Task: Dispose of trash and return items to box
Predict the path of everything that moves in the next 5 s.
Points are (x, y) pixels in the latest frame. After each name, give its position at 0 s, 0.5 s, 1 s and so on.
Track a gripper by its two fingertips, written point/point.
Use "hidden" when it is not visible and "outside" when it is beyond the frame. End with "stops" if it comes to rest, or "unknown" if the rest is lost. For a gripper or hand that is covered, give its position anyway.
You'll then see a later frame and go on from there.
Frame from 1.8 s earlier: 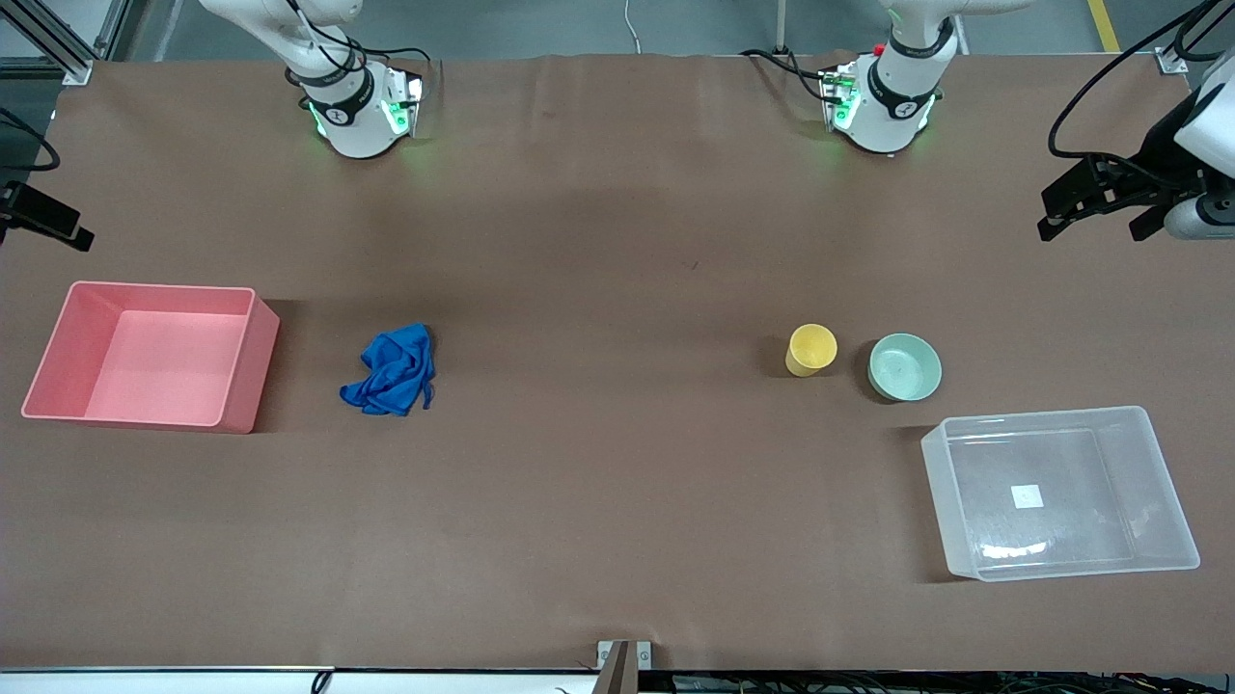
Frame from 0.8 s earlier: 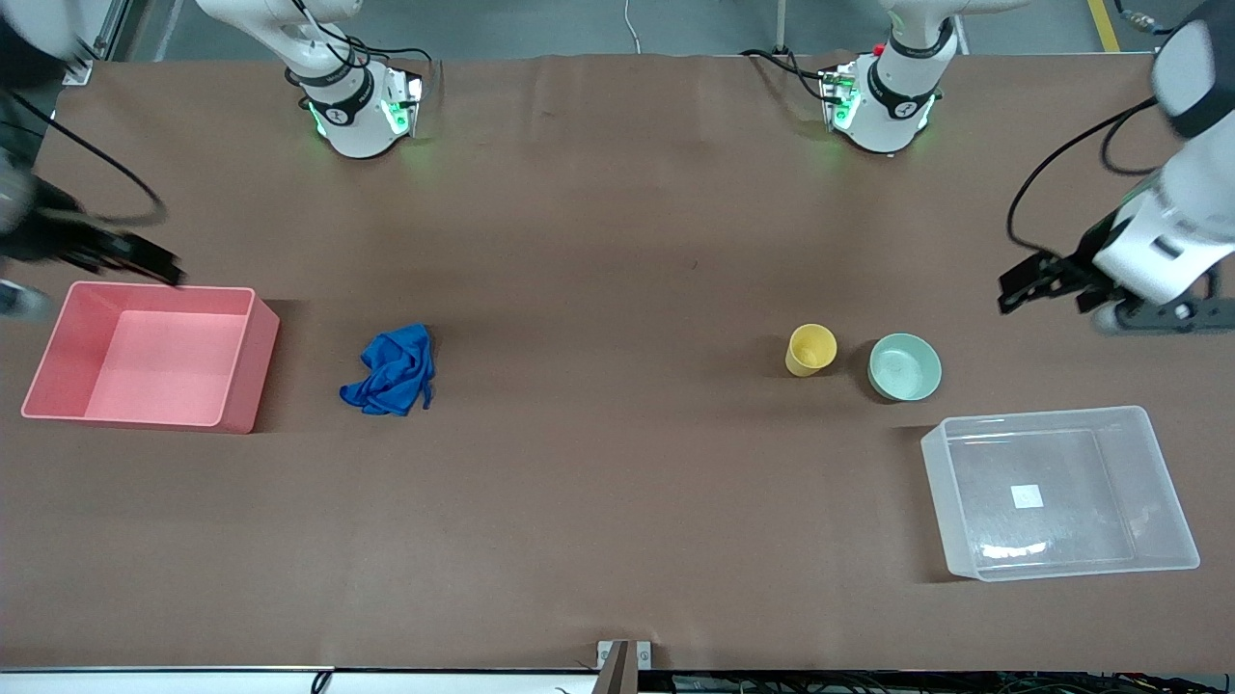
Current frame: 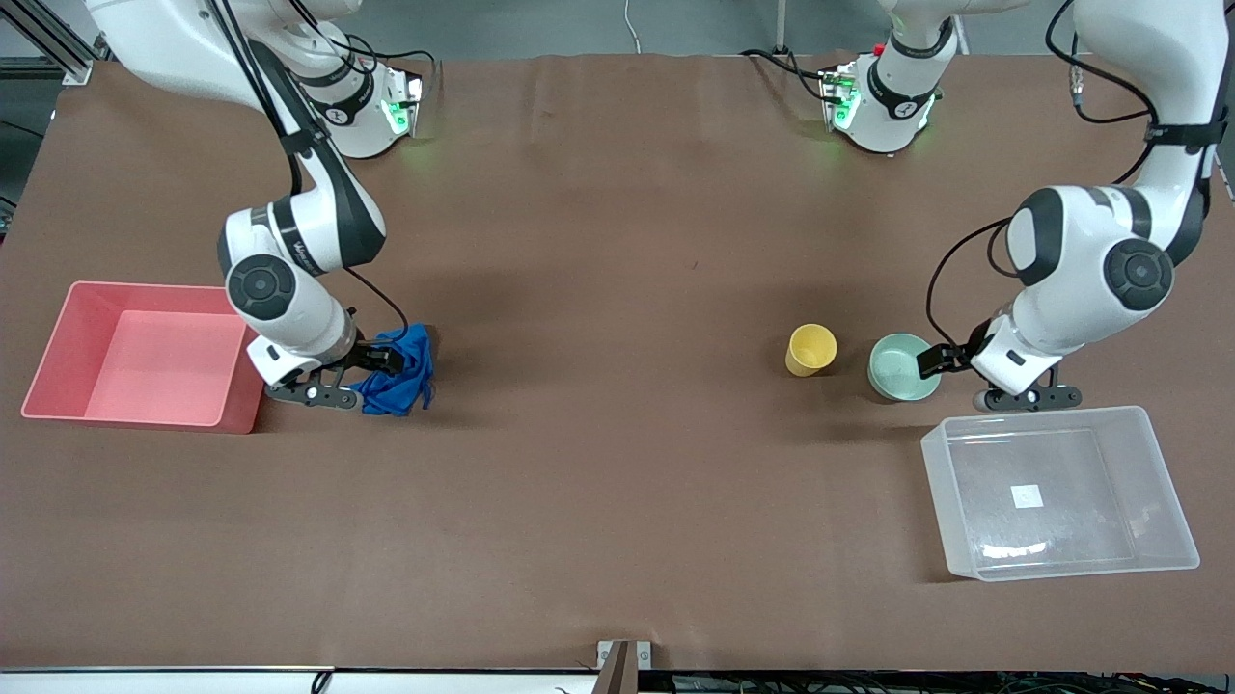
blue crumpled cloth: (394, 370) (394, 370) (396, 370) (388, 367) (335, 349) (179, 316) (133, 344) (190, 359) (199, 360) stops
mint green bowl: (905, 366) (905, 366) (904, 367) (897, 371) (900, 378) (941, 399) (995, 473) (1014, 499) (1008, 502) stops
robot's left gripper: (923, 374)/(976, 372) (902, 382)/(951, 381) (917, 379)/(945, 379) (918, 379)/(925, 379) (930, 381)/(935, 381) (976, 403)/(980, 403) (1032, 481)/(1034, 481) (1049, 509)/(1051, 509) (1034, 507)/(1043, 508) (1025, 514)/(1077, 520) (1010, 435)/(1073, 446)
robot's right gripper: (336, 363)/(390, 371) (361, 371)/(410, 376) (367, 376)/(398, 377) (376, 378)/(382, 378) (330, 353)/(337, 354) (169, 323)/(176, 322) (113, 355)/(119, 355) (168, 362)/(184, 360) (130, 345)/(185, 341) (77, 300)/(142, 310) outside/(37, 238)

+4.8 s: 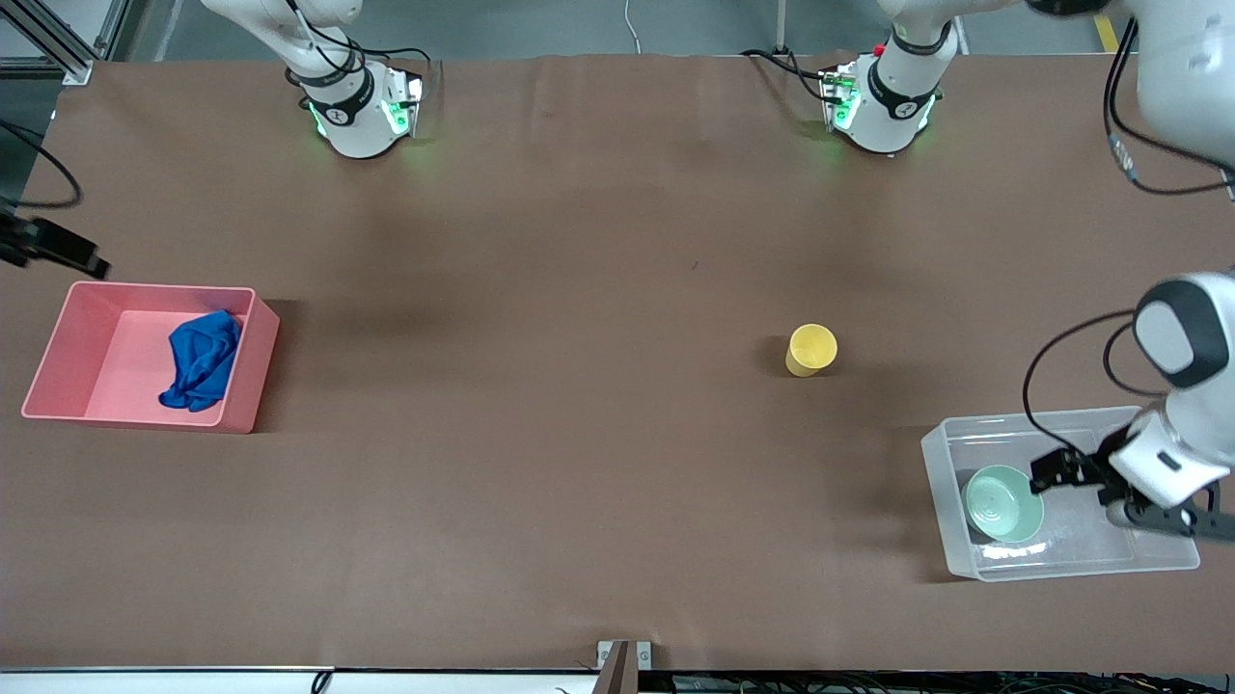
yellow cup: (810, 351) (810, 351) (810, 351) (810, 351) (809, 352) (807, 354) (865, 387) (945, 432) (1021, 474) (1037, 490) (1024, 497)
robot's left gripper: (1033, 489)/(1096, 499) (957, 371)/(1017, 381) (861, 321)/(915, 332) (820, 338)/(867, 349) (809, 347)/(838, 355) (821, 357)/(823, 357) (836, 381)/(838, 382) (923, 422)/(925, 422) (1052, 485)/(1054, 486) (1058, 497)/(1060, 497) (1036, 498)/(1039, 499)
robot's right gripper: (29, 261)/(102, 272) outside/(34, 234) outside/(68, 239) stops

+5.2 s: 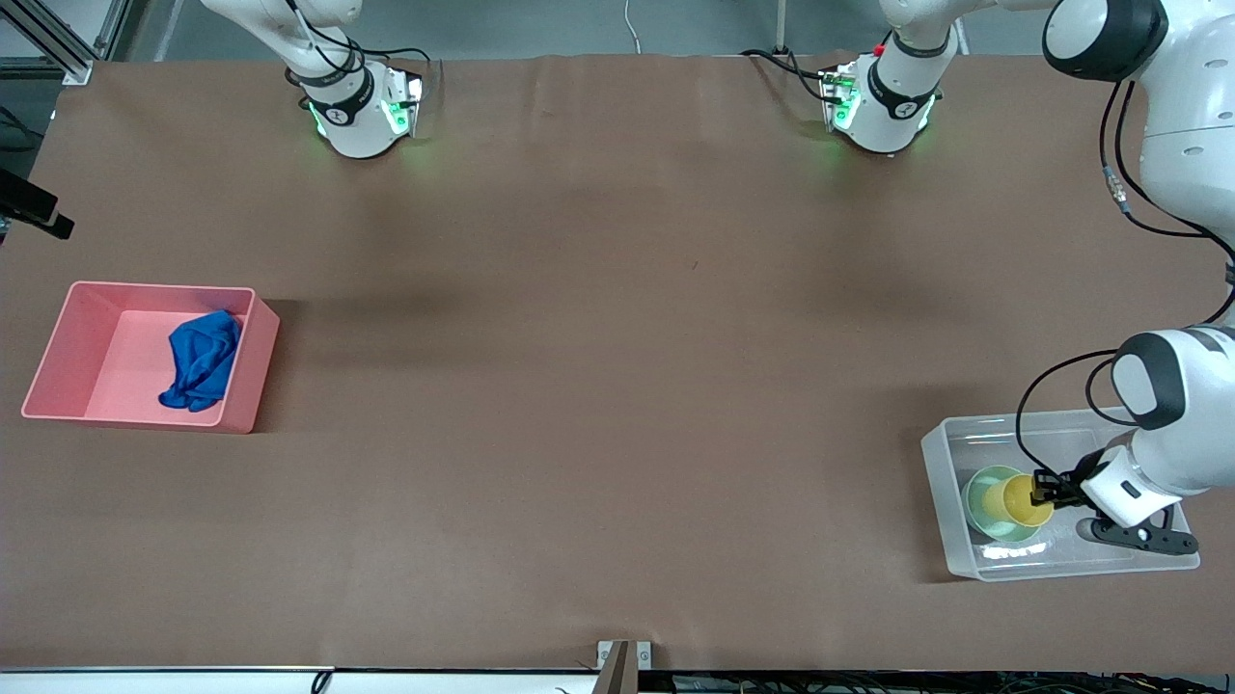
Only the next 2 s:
robot's left gripper: (1035, 501)/(1050, 504) (1051, 506)/(1117, 518) (1001, 453)/(1073, 464) (999, 343)/(1081, 355) (1024, 266)/(1112, 275)

